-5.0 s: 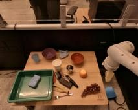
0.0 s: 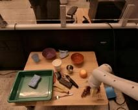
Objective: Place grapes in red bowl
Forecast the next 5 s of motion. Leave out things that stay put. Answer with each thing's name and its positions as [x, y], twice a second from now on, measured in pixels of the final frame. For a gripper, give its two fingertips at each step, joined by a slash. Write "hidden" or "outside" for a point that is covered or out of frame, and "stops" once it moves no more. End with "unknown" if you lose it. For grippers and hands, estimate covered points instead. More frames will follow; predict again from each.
bunch of red grapes: [91, 90] [91, 89] [90, 88] [89, 87] [88, 86] [88, 85] [87, 84] [86, 83] [86, 81] [85, 80] [84, 79]
robot's right gripper: [90, 95]/[84, 81] [89, 93]/[84, 82] [88, 91]/[84, 83] [86, 86]/[85, 85] [87, 84]/[85, 80] [87, 81]/[85, 78] [87, 78]/[85, 75] [89, 78]/[85, 72] [91, 80]/[85, 69] [91, 80]/[86, 70] [89, 81]/[83, 69]

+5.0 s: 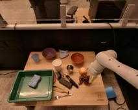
robot's right gripper: [89, 81]/[83, 69] [89, 80]/[85, 70] [90, 81]/[84, 69] [88, 83]/[82, 69] [88, 83]/[82, 70] [87, 83]/[81, 70] [86, 84]/[80, 71] [85, 84]/[79, 71] stops

